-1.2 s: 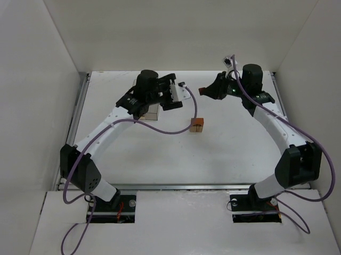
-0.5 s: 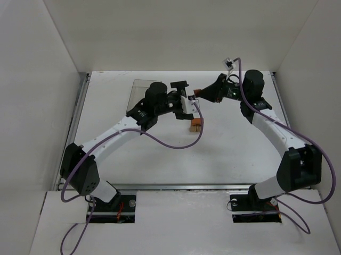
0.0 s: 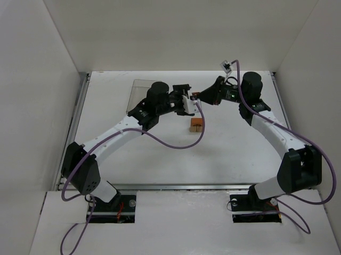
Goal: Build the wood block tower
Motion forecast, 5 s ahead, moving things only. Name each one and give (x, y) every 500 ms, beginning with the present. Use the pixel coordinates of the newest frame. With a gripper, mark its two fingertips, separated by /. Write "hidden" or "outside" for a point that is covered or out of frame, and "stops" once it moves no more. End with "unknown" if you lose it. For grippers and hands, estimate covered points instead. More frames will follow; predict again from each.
robot's left gripper: (191, 88)/(194, 102) (194, 91)/(196, 103) (195, 94)/(196, 101) (195, 95)/(196, 101) (193, 100)/(194, 106) (192, 106)/(192, 112) (193, 113)/(192, 119) (199, 110)/(199, 116) (199, 117)/(199, 122) stops
robot's right gripper: (195, 97)/(195, 96) (194, 97)/(195, 97) (194, 98)/(195, 97) (194, 98)/(195, 98) (193, 102)/(194, 101) (191, 105)/(196, 101) (208, 91)/(220, 91) (228, 87)/(244, 92) (232, 91)/(247, 96) (230, 92)/(245, 97) (229, 93)/(244, 98)

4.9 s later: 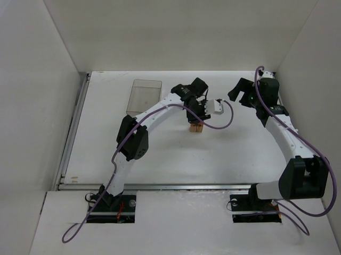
robot's left gripper: (197, 118)/(198, 123) (198, 118)/(198, 123) (197, 119)/(197, 123) (197, 118)/(197, 123) (197, 119)/(197, 123) (197, 117)/(197, 125) (198, 116)/(198, 123) (198, 116)/(199, 124) (202, 98)/(203, 118) (141, 71)/(162, 77) (110, 92)/(132, 91)
robot's right gripper: (229, 93)/(244, 98) (229, 94)/(244, 99) (228, 95)/(243, 99) (228, 95)/(243, 100) (227, 96)/(242, 100) (227, 96)/(242, 100) (227, 96)/(242, 100) (226, 96)/(241, 101) (228, 96)/(243, 101) (263, 87)/(279, 99) (281, 93)/(296, 110)

